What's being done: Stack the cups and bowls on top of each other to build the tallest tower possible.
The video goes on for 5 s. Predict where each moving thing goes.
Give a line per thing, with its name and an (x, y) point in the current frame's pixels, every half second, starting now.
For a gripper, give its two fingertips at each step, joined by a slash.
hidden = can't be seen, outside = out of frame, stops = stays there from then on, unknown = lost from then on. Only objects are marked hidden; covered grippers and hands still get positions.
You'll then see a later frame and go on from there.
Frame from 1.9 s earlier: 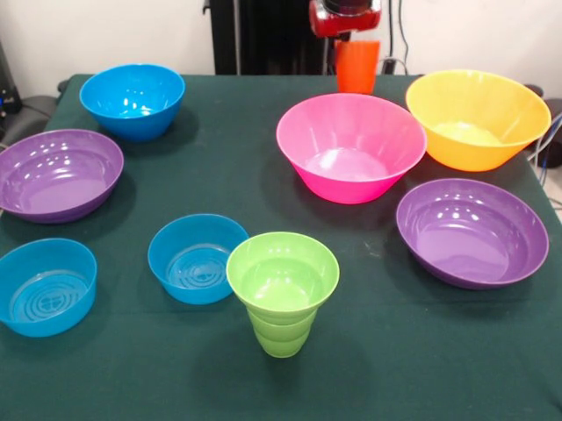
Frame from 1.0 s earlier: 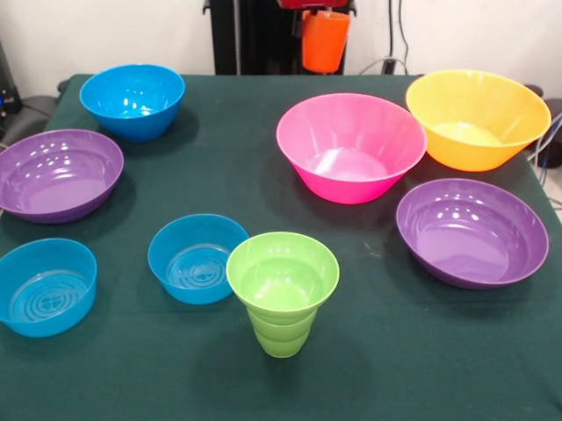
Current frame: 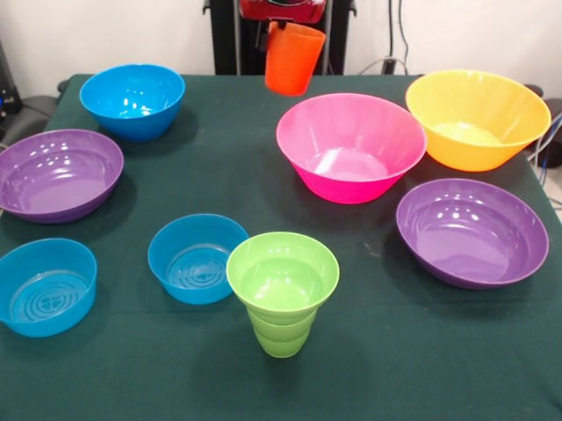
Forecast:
orange cup: (292, 58) (287, 66) (295, 105) (305, 136) (314, 151) (321, 162) (325, 180) (324, 204) (309, 215) (298, 205) (311, 162)
green ribbed cup: (283, 289) (283, 289) (283, 289) (283, 289) (283, 289) (283, 289) (283, 289) (278, 294) (267, 298) (264, 297) (276, 292)
gripper: (271, 49)/(271, 49) (264, 60)/(264, 60) (271, 97)/(271, 97) (280, 123)/(280, 123) (287, 139)/(287, 139) (294, 146)/(294, 146) (297, 162)/(297, 162) (295, 193)/(295, 193) (276, 203)/(276, 203) (267, 197)/(267, 197) (284, 146)/(284, 146)

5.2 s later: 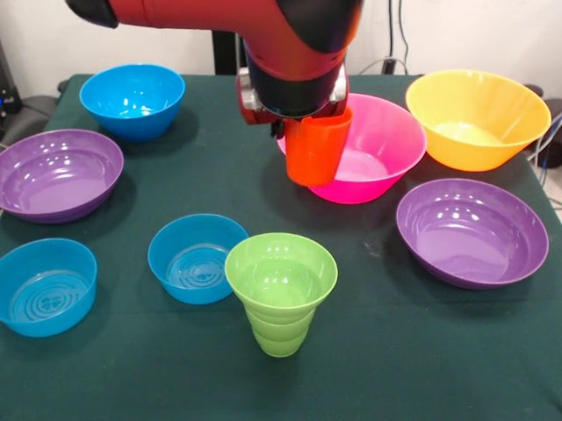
orange cup: (316, 145) (314, 135) (313, 138) (315, 137) (296, 128) (267, 125) (264, 159) (286, 189) (294, 198) (293, 200) (291, 202)
green ribbed cup: (281, 290) (281, 290) (281, 290) (281, 290) (281, 290) (281, 290) (281, 290) (281, 292) (280, 296) (280, 299) (279, 303)
gripper: (288, 137)/(288, 137) (289, 124)/(289, 124) (286, 128)/(286, 128) (287, 128)/(287, 128) (281, 111)/(281, 111) (234, 113)/(234, 113) (232, 145)/(232, 145) (257, 182)/(257, 182) (266, 190)/(266, 190) (264, 193)/(264, 193) (262, 193)/(262, 193)

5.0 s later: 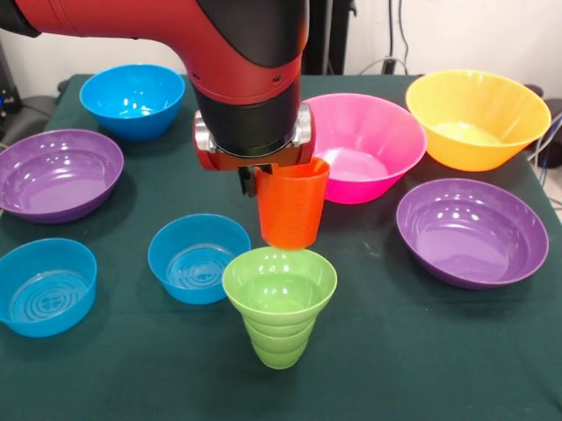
orange cup: (291, 202) (300, 186) (303, 181) (303, 178) (302, 169) (297, 164) (284, 176) (276, 190) (277, 209) (283, 224) (288, 234)
gripper: (262, 192)/(262, 192) (273, 177)/(273, 177) (276, 169)/(276, 169) (275, 172)/(275, 172) (271, 157)/(271, 157) (263, 153)/(263, 153) (249, 169)/(249, 169) (240, 176)/(240, 176) (244, 198)/(244, 198) (253, 217)/(253, 217) (258, 224)/(258, 224)

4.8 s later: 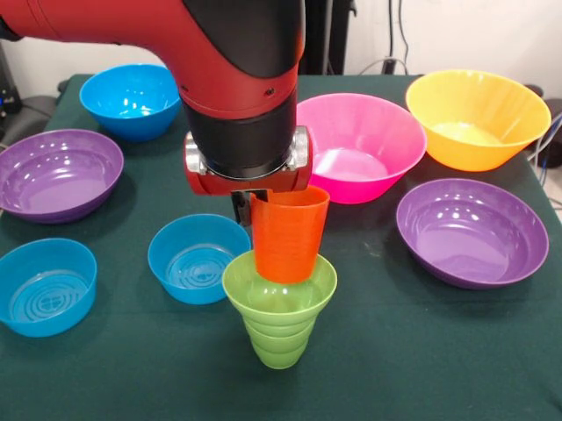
orange cup: (287, 232) (290, 237) (291, 244) (300, 268) (294, 277) (257, 266) (220, 256) (214, 247) (266, 229) (311, 222) (333, 237)
green ribbed cup: (279, 302) (282, 299) (283, 298) (287, 300) (287, 300) (260, 298) (232, 304) (225, 305) (265, 292) (291, 292) (295, 306)
gripper: (257, 222)/(257, 222) (259, 227)/(259, 227) (260, 233)/(260, 233) (270, 259)/(270, 259) (279, 268)/(279, 268) (247, 259)/(247, 259) (186, 238)/(186, 238) (173, 231)/(173, 231) (238, 218)/(238, 218) (289, 211)/(289, 211) (303, 228)/(303, 228)

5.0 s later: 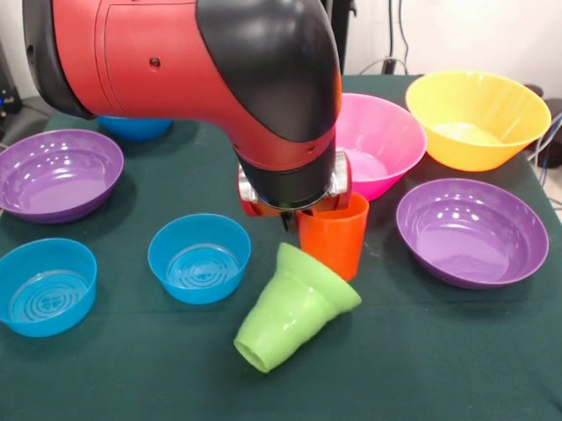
orange cup: (333, 237) (333, 278) (299, 282) (263, 277) (269, 252) (299, 216) (307, 222) (304, 218) (293, 206) (264, 178) (234, 171)
green ribbed cup: (295, 306) (280, 341) (248, 353) (212, 348) (205, 338) stops
gripper: (303, 228)/(303, 228) (302, 270)/(302, 270) (266, 274)/(266, 274) (227, 268)/(227, 268) (239, 245)/(239, 245) (274, 212)/(274, 212) (284, 222)/(284, 222) (287, 226)/(287, 226) (275, 204)/(275, 204) (240, 169)/(240, 169) (210, 159)/(210, 159)

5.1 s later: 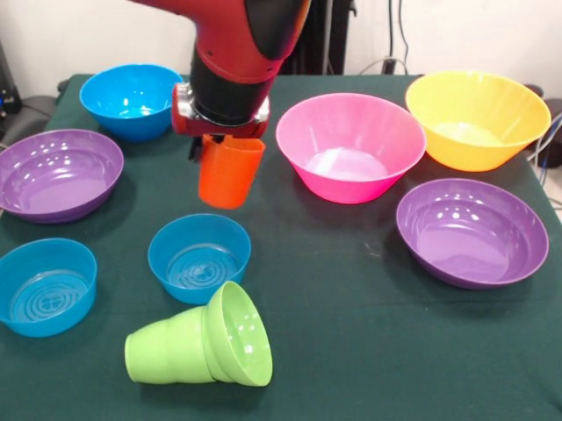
orange cup: (228, 171) (203, 160) (195, 149) (204, 152) (226, 159) (248, 159) (240, 160) (236, 163) (236, 163) (237, 163) (244, 164)
gripper: (204, 160)/(204, 160) (180, 147)/(180, 147) (171, 131)/(171, 131) (179, 142)/(179, 142) (204, 153)/(204, 153) (226, 154)/(226, 154) (218, 161)/(218, 161) (214, 171)/(214, 171) (214, 172)/(214, 172) (215, 171)/(215, 171) (230, 174)/(206, 175)

